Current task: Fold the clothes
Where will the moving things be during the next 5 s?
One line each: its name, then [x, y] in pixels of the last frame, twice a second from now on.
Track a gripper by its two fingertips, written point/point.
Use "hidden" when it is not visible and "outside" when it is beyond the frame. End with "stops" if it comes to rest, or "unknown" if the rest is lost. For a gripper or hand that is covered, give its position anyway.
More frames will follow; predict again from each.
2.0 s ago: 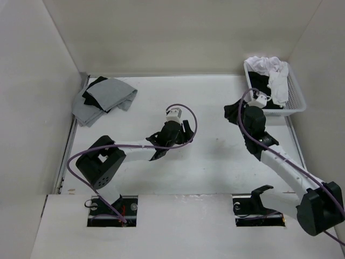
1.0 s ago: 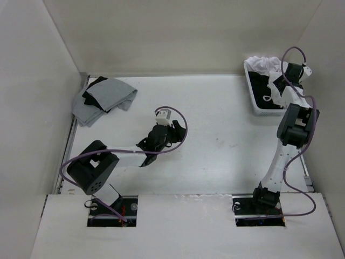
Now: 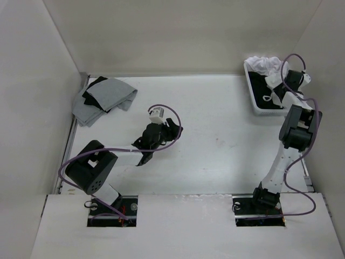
white tank top: [278, 85] [234, 84] [194, 142] [192, 145] [192, 145] [192, 145] [192, 145] [191, 144] [186, 142] [181, 139] [172, 141]
robot's left gripper: [174, 128]/[182, 128] [166, 122]/[174, 121] [136, 120]/[143, 116] [167, 151]/[172, 151] [198, 165]/[206, 169] [192, 162]/[201, 166] [206, 164]/[213, 170] [210, 168]/[215, 172] [202, 151]/[203, 152] [141, 93]/[143, 93] [121, 82]/[123, 82]
robot's right gripper: [279, 89]/[279, 89] [246, 61]/[246, 61] [198, 110]/[199, 111] [204, 136]/[204, 136] [212, 149]/[216, 151] [214, 146]/[214, 146] [220, 139]/[220, 139] [220, 138]/[220, 138] [221, 133]/[221, 133] [231, 99]/[231, 99] [236, 90]/[236, 90]

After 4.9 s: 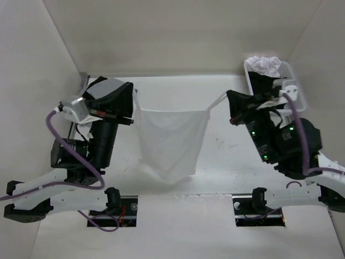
white tank top: [171, 141] [173, 140] [184, 146] [177, 130] [169, 118] stops
robot's left gripper: [129, 82]/[131, 82] [120, 83]/[122, 84] [136, 91]/[139, 91] [145, 66]/[146, 65] [138, 87]/[143, 84] [131, 131]/[136, 128] [132, 137]/[137, 134] [130, 139]/[134, 137] [131, 137]/[132, 136] [132, 137]/[134, 136] [130, 119]/[132, 118]
robot's right gripper: [227, 89]/[227, 89] [220, 105]/[220, 105] [225, 85]/[225, 85] [212, 75]/[212, 75] [209, 80]/[210, 80] [195, 134]/[195, 134] [197, 148]/[199, 148] [195, 148]/[198, 148] [192, 147]/[197, 148] [190, 147]/[190, 147] [200, 132]/[200, 132]

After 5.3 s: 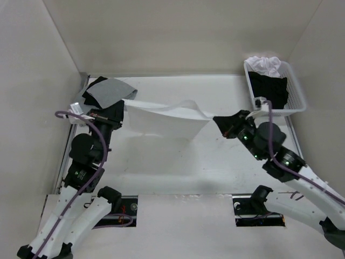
white tank top: [166, 119] [171, 128] [170, 111] [172, 88] [177, 126] [176, 128] [177, 117] [179, 110] [180, 106] stops
robot's left gripper: [122, 101]/[123, 100] [124, 83]/[125, 83] [125, 71]/[126, 70] [132, 93]/[133, 92] [134, 142]/[135, 141] [132, 138]/[133, 137] [145, 90]/[146, 89] [148, 81]/[152, 77] [142, 119]/[146, 116] [144, 120]/[147, 117] [145, 117]/[147, 115]
robot's right gripper: [214, 116]/[214, 116] [217, 96]/[217, 96] [208, 74]/[208, 74] [212, 96]/[212, 96] [209, 155]/[209, 155] [207, 148]/[207, 148] [212, 105]/[212, 105] [209, 89]/[211, 90] [209, 113]/[209, 113] [209, 127]/[211, 129] [209, 126]/[212, 128]

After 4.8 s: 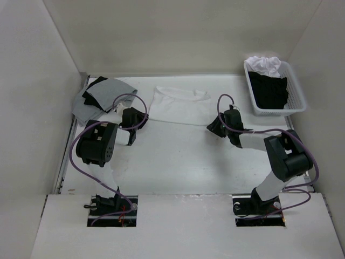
white tank top: [180, 106] [180, 106] [180, 106] [188, 119] [213, 158] [218, 167] [218, 167] [209, 159] [190, 149] [183, 162] [181, 149]
robot's left gripper: [145, 118]/[147, 115] [146, 117]/[147, 116] [146, 118]/[147, 117] [140, 115]/[141, 114] [153, 132]/[157, 130] [185, 142]/[192, 142] [194, 141]/[198, 141] [187, 137]/[188, 137] [145, 111]/[146, 111] [135, 127]/[136, 127] [140, 117]/[142, 116]
robot's right gripper: [208, 127]/[211, 129] [208, 124]/[211, 127] [209, 123]/[209, 123] [211, 122]/[211, 122] [218, 142]/[218, 142] [216, 154]/[216, 154] [216, 154]/[216, 154] [216, 154]/[216, 154] [220, 141]/[220, 141] [220, 156]/[220, 156] [220, 127]/[220, 127]

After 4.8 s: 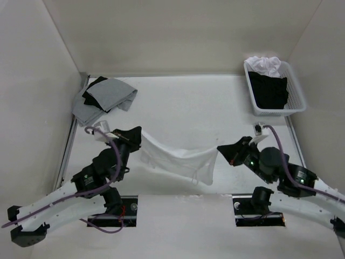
white tank top: [181, 161] [181, 135] [180, 124] [180, 127] [181, 130] [183, 132] stops
robot's left gripper: [138, 127]/[140, 126] [146, 110]/[147, 109] [148, 100]/[149, 100] [146, 113]/[147, 113] [144, 126]/[145, 125] [141, 137]/[144, 135] [163, 126]/[166, 124] [155, 133]/[158, 131] [154, 127]/[157, 125] [161, 129]/[164, 127] [150, 124]/[153, 122]
robot's right gripper: [217, 146]/[217, 146] [213, 120]/[213, 120] [211, 106]/[211, 106] [214, 121]/[214, 121] [212, 139]/[212, 139] [213, 143]/[215, 144] [210, 133]/[210, 133] [216, 137]/[217, 138] [211, 139]/[211, 139] [221, 130]/[221, 130] [193, 122]/[193, 122]

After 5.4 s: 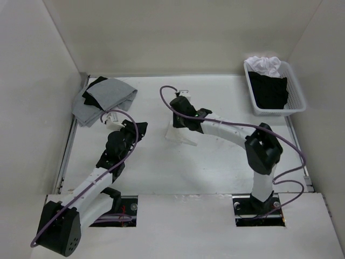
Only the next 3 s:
white tank top: [182, 133] [181, 132] [181, 132] [181, 132] [181, 130] [182, 128] [191, 134]
robot's left gripper: [143, 125]/[146, 123] [150, 129]/[153, 126] [170, 132]/[172, 131] [168, 133]/[169, 132] [168, 134]/[170, 133] [156, 124]/[162, 122] [140, 132]/[148, 129]
robot's right gripper: [175, 122]/[176, 122] [172, 127]/[173, 126] [177, 122]/[177, 122] [172, 120]/[172, 120] [171, 117]/[171, 117] [186, 106]/[188, 107] [219, 126]/[222, 129]

